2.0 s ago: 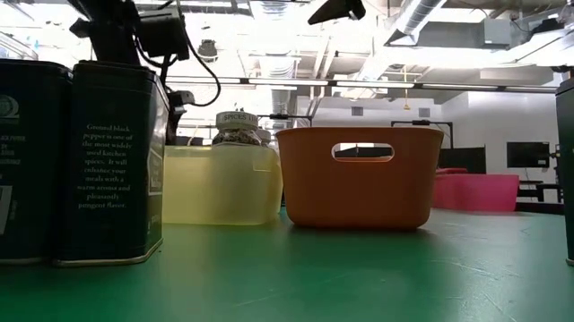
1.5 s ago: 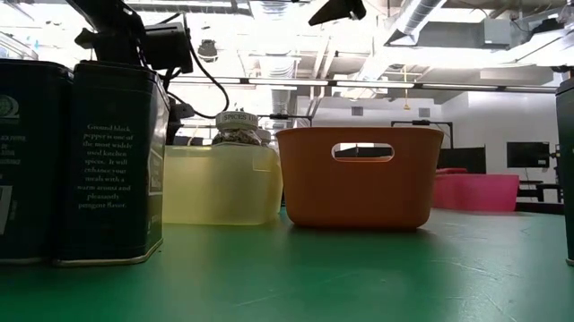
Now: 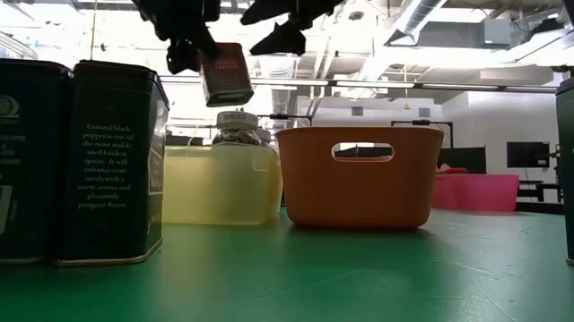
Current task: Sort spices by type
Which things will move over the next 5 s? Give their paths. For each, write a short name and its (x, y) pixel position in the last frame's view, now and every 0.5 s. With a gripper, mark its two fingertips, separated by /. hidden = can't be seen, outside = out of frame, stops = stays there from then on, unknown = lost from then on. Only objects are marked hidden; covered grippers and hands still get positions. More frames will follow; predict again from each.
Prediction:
small red spice tin: (226, 75) (241, 70) (254, 60) (255, 62) (256, 64) (324, 78) (410, 107) (452, 122) (469, 141) (467, 158) (469, 168)
robot's left gripper: (215, 75)/(218, 55) (231, 70)/(233, 50) (243, 59)/(244, 39) (245, 57)/(246, 37) (240, 66)/(241, 39) (200, 71)/(211, 54) (183, 57)/(197, 41) (190, 55)/(203, 35) stops
robot's right gripper: (242, 20)/(252, 52) (239, 14)/(247, 46) (239, 21)/(246, 49) (244, 27)/(249, 49) (250, 34)/(255, 54) (305, 53)/(315, 64) (389, 97)/(409, 96) (435, 114)/(460, 108) (448, 135)/(472, 126) (446, 152)/(469, 145) (447, 167)/(471, 162)

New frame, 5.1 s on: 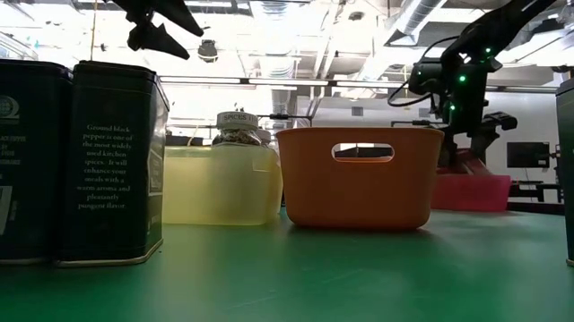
robot's right gripper: (447, 168)/(471, 163) (435, 166)/(464, 162) (424, 141)/(451, 138) (365, 126)/(390, 131) (364, 144)/(396, 150) (374, 159)/(403, 161) (373, 155)/(401, 158) (348, 148)/(362, 148) (360, 176)/(364, 173) (357, 183)/(360, 181) (363, 194)/(364, 192)

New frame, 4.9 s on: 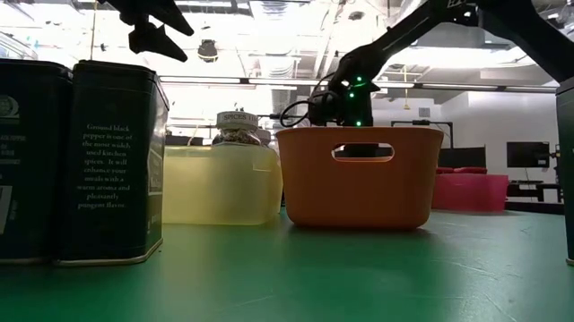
pale spice jar with dark lid: hidden hidden hidden hidden hidden (348, 150) (322, 108) (296, 63) (292, 52) (288, 47) (282, 45)
robot's left gripper: (186, 59)/(193, 36) (183, 59)/(189, 36) (176, 50)/(183, 25) (176, 51)/(184, 25) (176, 51)/(184, 25) (177, 50)/(185, 24) (221, 62)/(226, 51) (260, 59)/(259, 73) (282, 45)/(282, 70) (284, 51)/(284, 64) (276, 56)/(280, 64)
robot's right gripper: (363, 194)/(364, 192) (355, 195)/(356, 194) (326, 181)/(327, 181) (341, 169)/(344, 172) (364, 200)/(365, 200) (370, 189)/(369, 190) (327, 90)/(337, 111) (310, 34)/(324, 63) (300, 21)/(314, 51) (292, 15)/(306, 46) (300, 15)/(311, 56)

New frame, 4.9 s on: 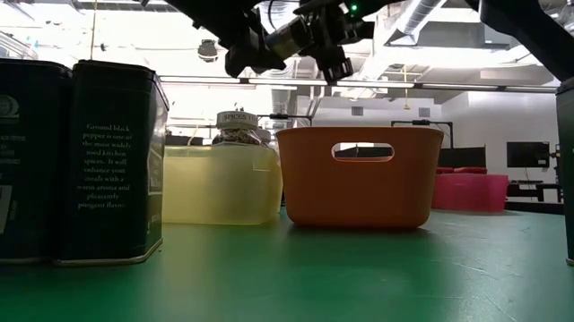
pale spice jar with dark lid: (284, 44) (274, 47) (281, 19) (281, 14) (282, 11) (286, 9) (324, 6) (407, 0) (470, 1) hidden hidden
robot's left gripper: (281, 54)/(284, 64) (279, 68)/(283, 57) (291, 38)/(294, 22) (291, 37)/(294, 21) (294, 25)/(296, 8) (295, 20)/(297, 1) (289, 34)/outside (235, 58)/(248, 31) (236, 24)/outside outside outside
robot's right gripper: (295, 12)/(308, 52) (311, 11)/(311, 42) outside/(293, 13) outside/(287, 5) outside/(283, 0) outside outside/(302, 11) outside outside outside outside

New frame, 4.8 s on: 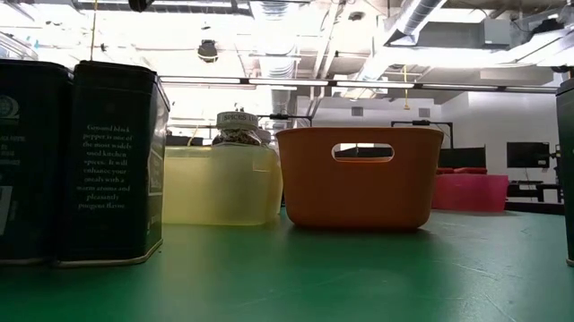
robot's right gripper: outside outside outside outside (408, 6)/(436, 36) (347, 33)/(376, 59) (346, 27)/(375, 55) stops

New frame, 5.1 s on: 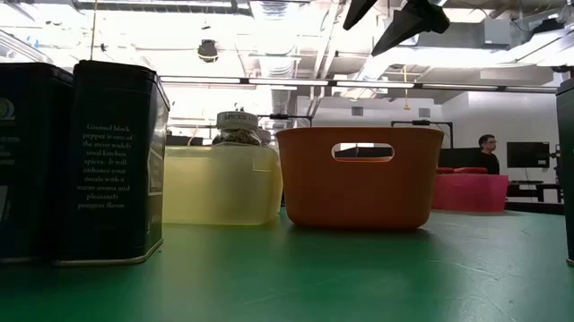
green-labelled spice jar with black lid: hidden hidden (52, 26) (247, 39) (282, 88) hidden hidden hidden hidden hidden hidden
orange plastic basket: (360, 178) (360, 178) (360, 178) (359, 177) (357, 175) (373, 177) (378, 178) (380, 178) (383, 179) stops
robot's left gripper: outside outside outside outside (304, 5)/outside (305, 4)/outside outside outside stops
robot's right gripper: (345, 28)/(374, 56) (346, 27)/(375, 56) (349, 20)/(375, 53) outside/(409, 28) outside/(483, 3) outside/(469, 19) (401, 83)/(404, 112) (425, 155)/(412, 168) (418, 184)/(403, 192) (413, 209)/(399, 214) (422, 175)/(412, 181)

